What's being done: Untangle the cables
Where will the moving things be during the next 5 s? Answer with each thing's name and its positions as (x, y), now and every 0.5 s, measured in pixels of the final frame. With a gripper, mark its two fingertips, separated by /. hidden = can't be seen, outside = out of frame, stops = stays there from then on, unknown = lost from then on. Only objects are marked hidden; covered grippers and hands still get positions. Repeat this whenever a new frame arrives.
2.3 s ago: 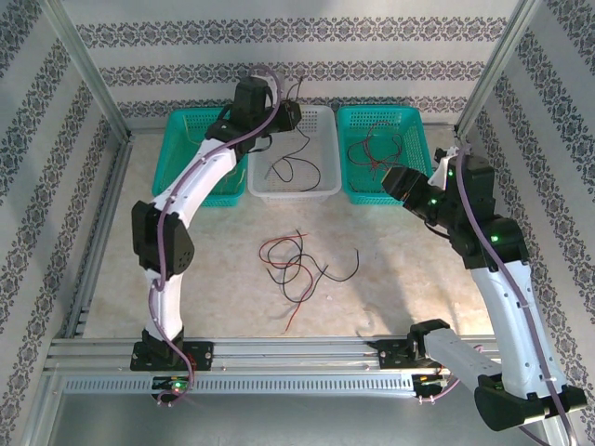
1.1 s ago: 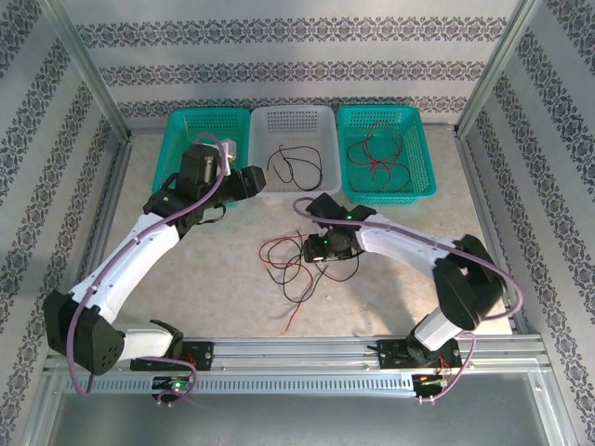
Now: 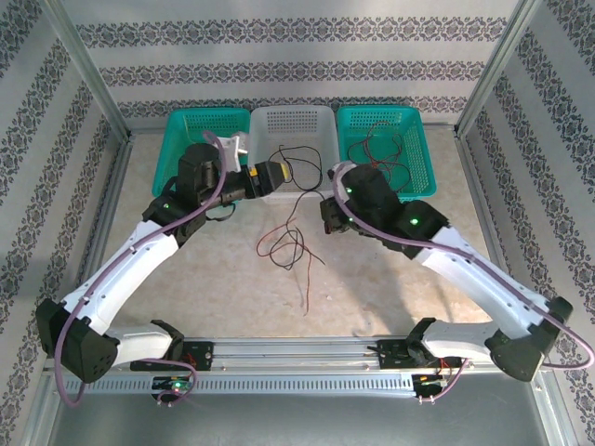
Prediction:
black cable: (308, 226) (312, 182) (316, 177) (316, 191) (317, 185) (312, 171) (308, 167) (302, 162) (298, 158) (296, 152) (282, 123)
black cable: (286, 249) (307, 243) stops
robot's left gripper: (270, 174)/(286, 171) (293, 165)/(308, 167) (303, 162)/(313, 166) (318, 163)/(319, 163) (315, 155)/(316, 155) (298, 145)/(298, 145) (290, 138)/(290, 138) (288, 140)/(288, 140) (275, 137)/(275, 137) (273, 138)/(273, 138) (264, 102)/(264, 102)
robot's right gripper: (323, 207)/(324, 207) (340, 172)/(340, 171) (342, 168)/(342, 168) (338, 174)/(338, 174) (331, 172)/(355, 167) (288, 202)/(315, 192) (285, 200)/(304, 193) (280, 199)/(302, 192) (293, 194)/(293, 194) (292, 193)/(300, 195) (342, 192)/(360, 200)

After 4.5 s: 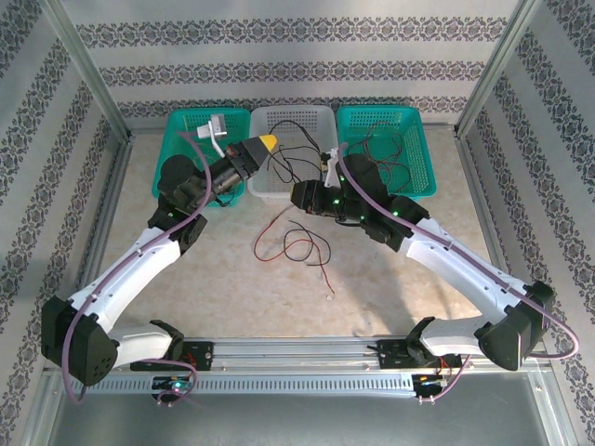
black cable: (297, 154) (283, 125) (289, 143) (297, 164) (299, 170) stops
black cable: (307, 243) (307, 243) (307, 243) (307, 243) (307, 243) (307, 243) (307, 243) (305, 241) (303, 229) (300, 215) (299, 202)
red cable: (294, 255) (294, 255) (294, 255) (294, 255) (294, 255) (294, 255) (294, 255) (294, 254) (300, 255) (308, 258) (313, 259)
robot's left gripper: (273, 138)/(273, 138) (263, 103)/(263, 103) (281, 103)/(281, 103) (271, 137)/(291, 132) (264, 141)/(285, 138) (251, 185)/(269, 186) (251, 190)/(269, 191) (250, 190)/(270, 191) (277, 172)/(298, 180) (292, 176)/(305, 188) (304, 183)/(305, 183)
robot's right gripper: (292, 192)/(298, 194) (339, 191)/(357, 200) (356, 196)/(375, 206) (362, 199)/(381, 209) (351, 212)/(370, 220) (327, 240)/(344, 242) (325, 254)/(336, 254) (325, 249)/(325, 249) (322, 207)/(322, 207) (321, 195)/(322, 194) (317, 192)/(318, 192)

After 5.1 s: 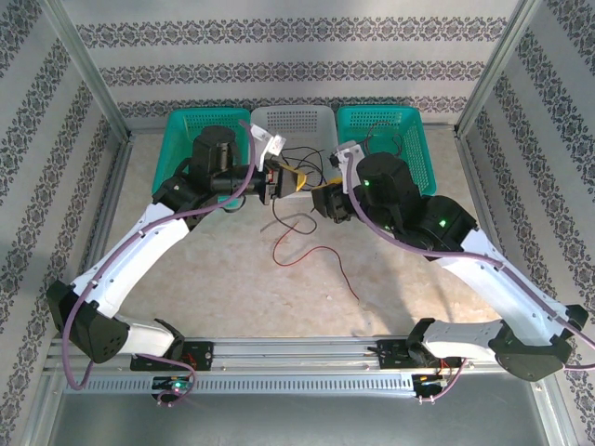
black cable: (299, 200) (305, 177) (299, 166) (295, 130) (298, 159) (298, 168) stops
red cable: (313, 259) (313, 259) (313, 259) (313, 259) (313, 259) (313, 259) (313, 251) (313, 241) (312, 231) (314, 196) (314, 183)
robot's left gripper: (304, 178)/(305, 179) (307, 148)/(307, 148) (302, 131)/(303, 131) (290, 95)/(291, 95) (282, 95)/(296, 87) (267, 134)/(298, 129) (259, 170)/(282, 168) (258, 170)/(278, 170) (278, 171)/(298, 173) (306, 155)/(326, 175) (309, 166)/(319, 178)
robot's right gripper: (315, 190)/(329, 184) (336, 180)/(355, 191) (317, 194)/(332, 206) (356, 211)/(376, 224) (363, 220)/(385, 231) (362, 231)/(387, 240) (348, 278)/(364, 278) (350, 291)/(357, 291) (342, 245)/(342, 245) (342, 204)/(343, 204) (345, 192)/(346, 191)

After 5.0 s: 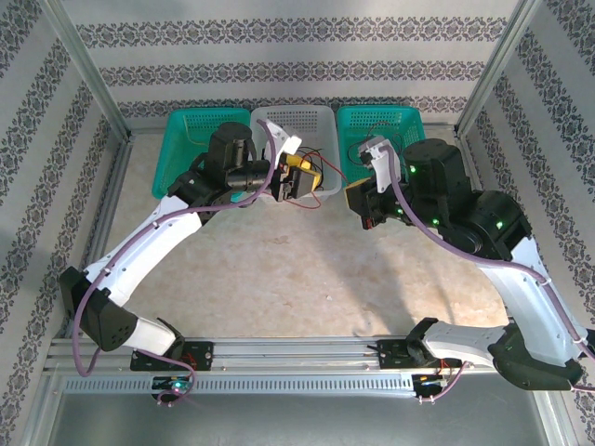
red cable: (314, 183) (309, 165) (304, 147) (298, 132) (291, 127) (309, 124) (365, 124) (394, 118) (388, 131) (387, 149) (390, 146)
robot's left gripper: (309, 167)/(319, 177) (320, 160)/(320, 160) (301, 129)/(302, 128) (288, 111)/(288, 111) (284, 109)/(284, 109) (251, 112)/(251, 111) (258, 155)/(274, 147) (216, 168)/(248, 157) (166, 179)/(203, 171) (150, 205)/(184, 199) (157, 217)/(190, 211)
robot's right gripper: (345, 191)/(346, 191) (345, 187)/(357, 182) (358, 189)/(381, 196) (306, 181)/(326, 191) (294, 161)/(312, 168) (325, 178)/(326, 178) (366, 162)/(366, 163) (409, 95)/(409, 95) (388, 117)/(410, 131) (403, 148)/(436, 163) (410, 207)/(444, 217)

